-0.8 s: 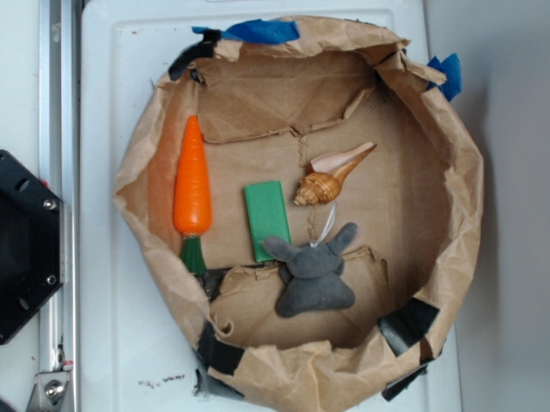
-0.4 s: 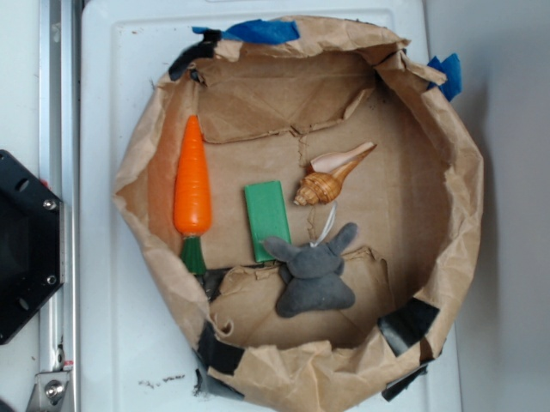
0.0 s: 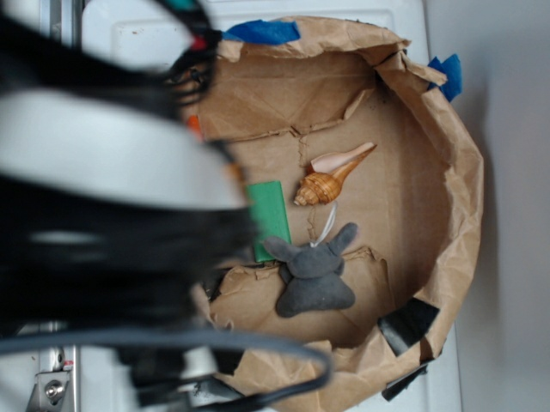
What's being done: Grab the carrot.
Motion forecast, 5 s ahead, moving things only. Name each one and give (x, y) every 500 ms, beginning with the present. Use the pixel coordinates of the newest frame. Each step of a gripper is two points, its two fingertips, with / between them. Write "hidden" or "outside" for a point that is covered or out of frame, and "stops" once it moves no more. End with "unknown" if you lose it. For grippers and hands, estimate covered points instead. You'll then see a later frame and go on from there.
black robot gripper: (103, 172)/(112, 275) (176, 165)/(183, 262) (249, 159)/(253, 249) (294, 163)/(279, 242) (322, 124)/(318, 202) (295, 132)/(315, 202) (252, 147)/(296, 209) (185, 171)/(254, 228) (165, 176)/(245, 225) (160, 181)/(241, 225) (153, 176)/(239, 213)

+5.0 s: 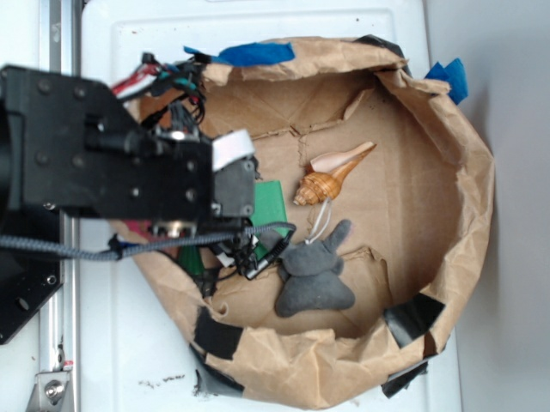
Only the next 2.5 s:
orange toy carrot: (191, 191) (190, 191) (192, 190) (199, 188) (206, 185) (211, 184)
black robot gripper: (153, 176)/(239, 213) (148, 172)/(234, 204) (150, 171)/(230, 198) (164, 174)/(230, 197) (178, 176)/(230, 195) (189, 179)/(230, 194)

